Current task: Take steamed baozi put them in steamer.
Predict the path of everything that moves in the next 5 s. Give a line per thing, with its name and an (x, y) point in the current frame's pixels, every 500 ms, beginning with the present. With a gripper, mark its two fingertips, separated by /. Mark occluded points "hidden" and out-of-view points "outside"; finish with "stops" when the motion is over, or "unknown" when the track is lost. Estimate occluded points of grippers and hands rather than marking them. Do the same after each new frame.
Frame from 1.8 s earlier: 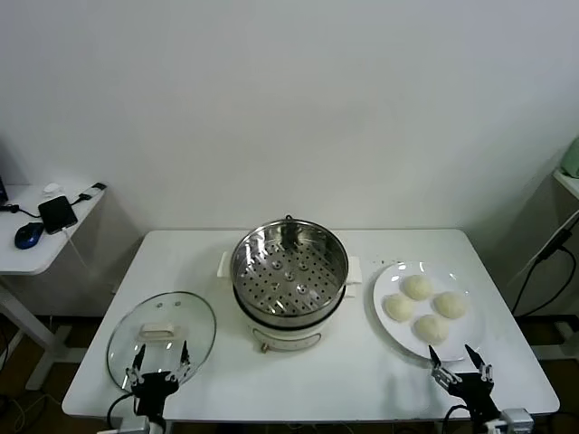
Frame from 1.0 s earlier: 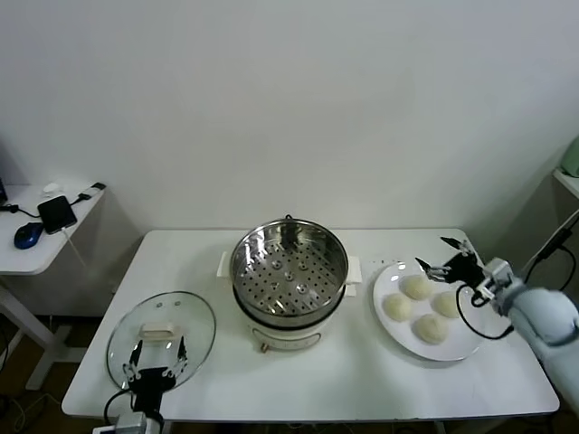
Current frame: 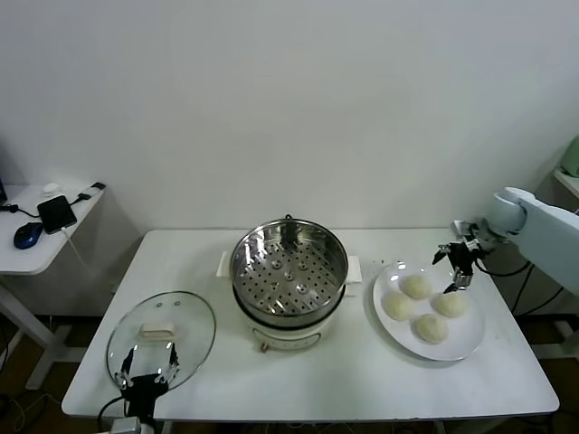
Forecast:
white steamed baozi: (416, 288) (416, 288) (416, 288) (375, 272) (334, 257) (298, 245) (290, 250) stops
robot's left gripper: (131, 349)/(172, 343) (131, 352)/(171, 346) (133, 351)/(173, 345) (138, 346)/(178, 341) (137, 340)/(177, 336) (129, 340)/(170, 336) (128, 339)/(169, 334) (129, 336)/(171, 332) (134, 333)/(175, 329) (135, 336)/(176, 332) (131, 341)/(172, 336)
robot's right gripper: (436, 266)/(446, 295) (422, 271)/(429, 298) (420, 276)/(424, 296) (396, 226)/(404, 246) (315, 228)/(338, 243) (288, 240)/(311, 247) (279, 244)/(307, 253) (304, 211)/(336, 225) (401, 231)/(424, 260) (415, 275)/(423, 306) (399, 285)/(404, 315)

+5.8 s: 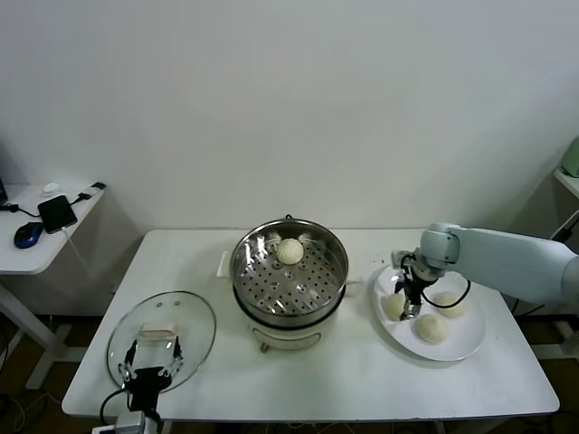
white steamed baozi: (398, 307) (365, 283) (332, 259) (299, 235) (282, 250) (265, 264) (258, 270) stops
white steamed baozi: (432, 328) (432, 328) (432, 328) (432, 328) (432, 328) (432, 328) (432, 328) (432, 328) (432, 328) (430, 328) (418, 304)
robot's left gripper: (134, 340)/(175, 336) (133, 340)/(174, 336) (136, 333)/(177, 330) (137, 329)/(179, 326) (135, 328)/(176, 325) (135, 327)/(176, 323) (140, 326)/(181, 323) (138, 328)/(180, 325) stops
robot's right gripper: (400, 294)/(405, 322) (400, 288)/(405, 311) (380, 225)/(386, 249) (301, 228)/(305, 254) (272, 253)/(274, 278) (260, 255)/(262, 286) (320, 230)/(327, 261) (420, 268)/(431, 301) (443, 303)/(453, 336) (433, 311)/(440, 343) (429, 315)/(435, 339)

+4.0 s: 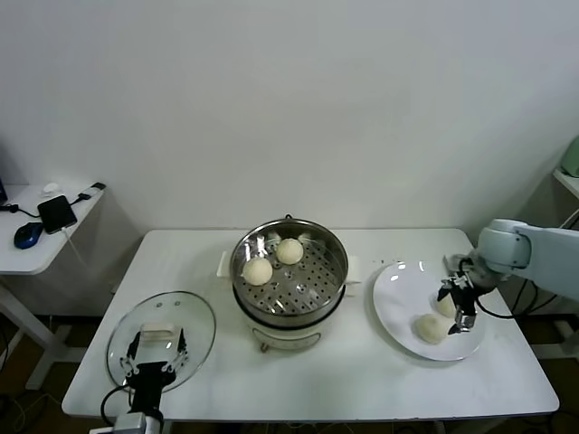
white steamed baozi: (432, 328) (430, 328) (418, 304) (390, 247) (310, 252) (288, 290) (284, 298) stops
robot's right gripper: (443, 303)/(453, 336) (433, 311)/(440, 343) (429, 315)/(435, 339) (395, 239)/(406, 263) (299, 250)/(325, 265) (276, 291)/(305, 296) (270, 299)/(305, 302) (294, 243)/(329, 256) (412, 229)/(433, 258) (446, 271)/(459, 300) (449, 288)/(460, 317)

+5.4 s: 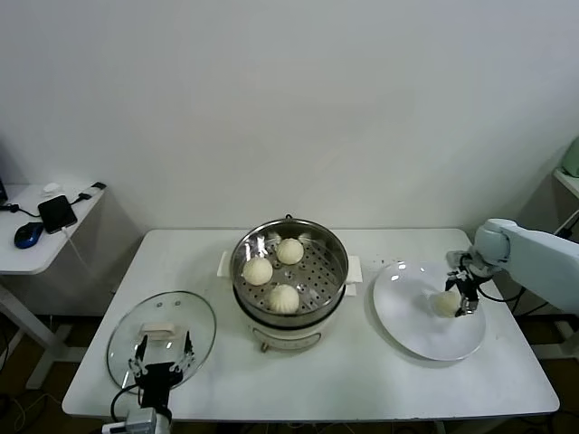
white steamed baozi: (448, 304) (423, 263) (385, 243) (326, 255) (316, 268) (317, 273) stops
robot's left gripper: (145, 335)/(186, 331) (145, 333)/(186, 329) (150, 325)/(191, 322) (148, 326)/(189, 323) (147, 326)/(189, 324) (146, 325)/(188, 323) (147, 319)/(189, 317) (144, 318)/(186, 316) (136, 317)/(179, 319) (134, 317)/(165, 331) (138, 323)/(155, 339)
robot's right gripper: (451, 292)/(461, 318) (445, 274)/(453, 298) (372, 213)/(377, 239) (323, 239)/(326, 265) (321, 260)/(325, 285) (312, 244)/(315, 275) (321, 161)/(308, 190) (392, 182)/(366, 199) (437, 266)/(408, 274) (448, 316)/(416, 320) (457, 322)/(423, 325)

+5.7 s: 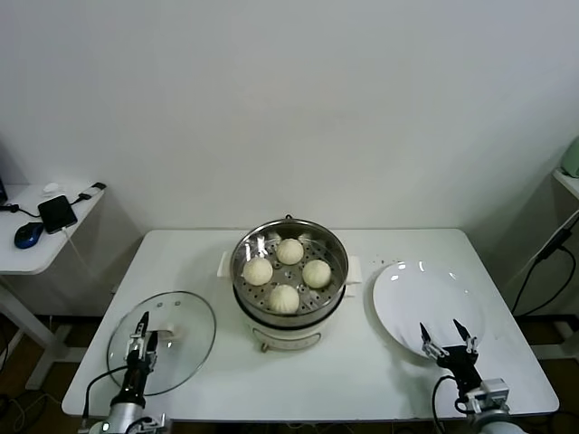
glass lid with white handle: (161, 343) (161, 343) (155, 334) (146, 294) (193, 273) (253, 261) (289, 264) stops
robot's left gripper: (145, 312)/(155, 329) (147, 319)/(151, 326) (146, 316)/(147, 318) (125, 274)/(126, 275) (161, 243)/(162, 245) (231, 233)/(232, 235) (277, 234)/(278, 236) (280, 236)/(280, 238) (278, 239)/(278, 241) (275, 239)/(276, 245) (276, 237)/(287, 259)

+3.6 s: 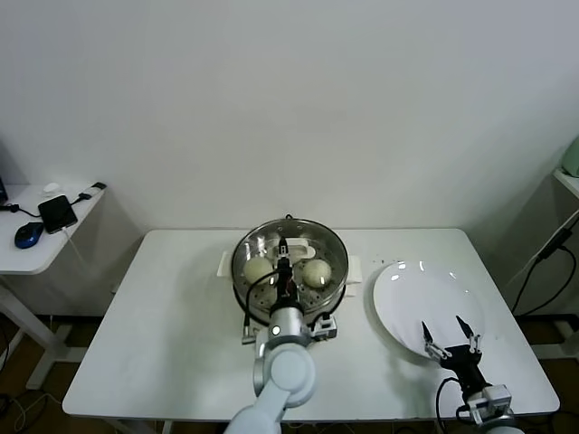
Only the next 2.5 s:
robot's left gripper: (280, 237)/(280, 239) (276, 240)/(276, 242) (276, 238)/(278, 247) (271, 236)/(287, 260) (178, 248)/(219, 259) (149, 295)/(189, 295)

